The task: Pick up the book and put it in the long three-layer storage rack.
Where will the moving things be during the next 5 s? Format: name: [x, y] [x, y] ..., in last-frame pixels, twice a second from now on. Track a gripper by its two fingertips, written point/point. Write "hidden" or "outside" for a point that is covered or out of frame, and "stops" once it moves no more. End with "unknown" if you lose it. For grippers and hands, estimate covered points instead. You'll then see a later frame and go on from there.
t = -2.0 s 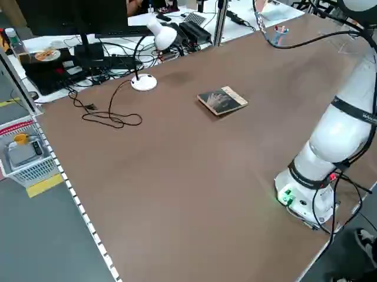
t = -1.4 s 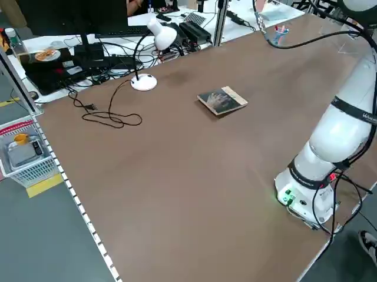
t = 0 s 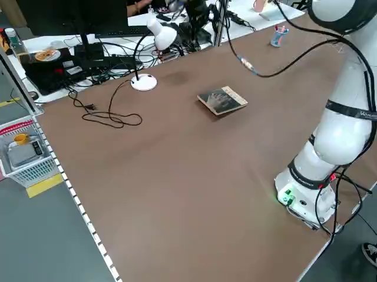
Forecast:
black robot gripper: [194, 52]/[211, 41] [197, 61]/[214, 49] [200, 71]/[216, 57] [203, 80]/[218, 66] [204, 89]/[218, 74] [205, 97]/[217, 83] [205, 102]/[216, 87] [204, 103]/[214, 89] stops

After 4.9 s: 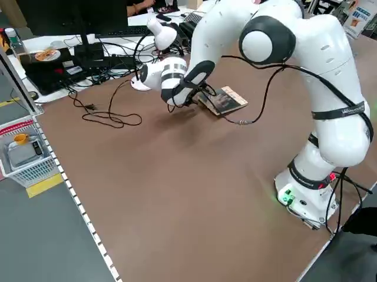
black robot gripper: [204, 105]/[212, 90] [205, 105]/[212, 91] [206, 106]/[213, 92] [207, 105]/[214, 92] [208, 105]/[215, 92] [209, 105]/[215, 93] [210, 105]/[216, 93] [211, 103]/[215, 95] [212, 102]/[214, 96] [212, 101]/[214, 97] [213, 99]/[214, 96]

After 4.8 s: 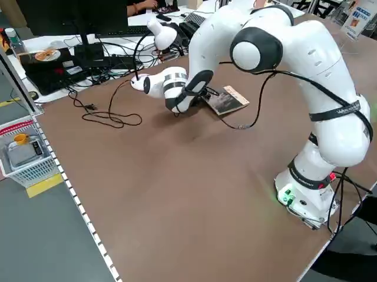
dark-covered book: [224, 100] [226, 99] [229, 98] [232, 92] [237, 78] hidden hidden hidden hidden hidden hidden
black robot gripper: [213, 100]/[213, 98] [215, 97]/[216, 94] [217, 94]/[218, 91] [219, 87]/[220, 84] [221, 73]/[222, 70] [229, 60]/[229, 57] [238, 47]/[239, 44] [247, 33]/[248, 31] [257, 28]/[258, 26] [267, 25]/[268, 23] [281, 22]/[281, 20]

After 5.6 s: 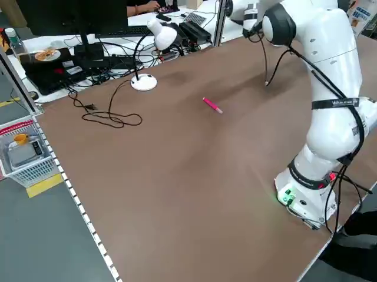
black robot gripper: [297, 19]/[298, 16] [305, 19]/[306, 17] [313, 20]/[314, 18] [321, 21]/[322, 18] [325, 21]/[326, 19] [329, 22]/[330, 19] [332, 22]/[332, 20] [333, 22]/[334, 20] [333, 23]/[334, 21] [333, 25]/[334, 18] [333, 27]/[334, 16]

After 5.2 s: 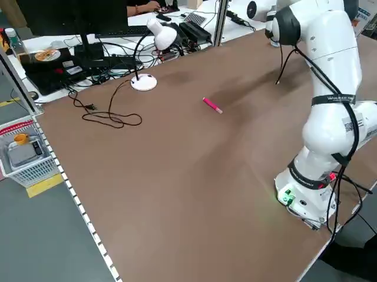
black robot gripper: [333, 28]/[333, 15] [330, 27]/[331, 14] [327, 26]/[328, 13] [322, 24]/[323, 12] [307, 21]/[311, 10] [293, 18]/[299, 9] [277, 17]/[285, 10] [259, 19]/[266, 16] [246, 22]/[256, 17] [235, 26]/[246, 19] [224, 31]/[236, 21]

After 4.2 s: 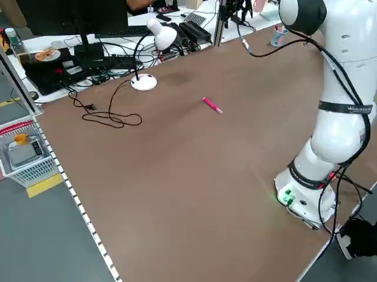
black robot gripper: [242, 23]/[252, 17] [231, 28]/[242, 20] [222, 31]/[235, 22] [217, 31]/[231, 25] [212, 31]/[227, 28] [212, 29]/[227, 25] [212, 27]/[229, 22] [210, 26]/[228, 21] [208, 27]/[225, 22] stops

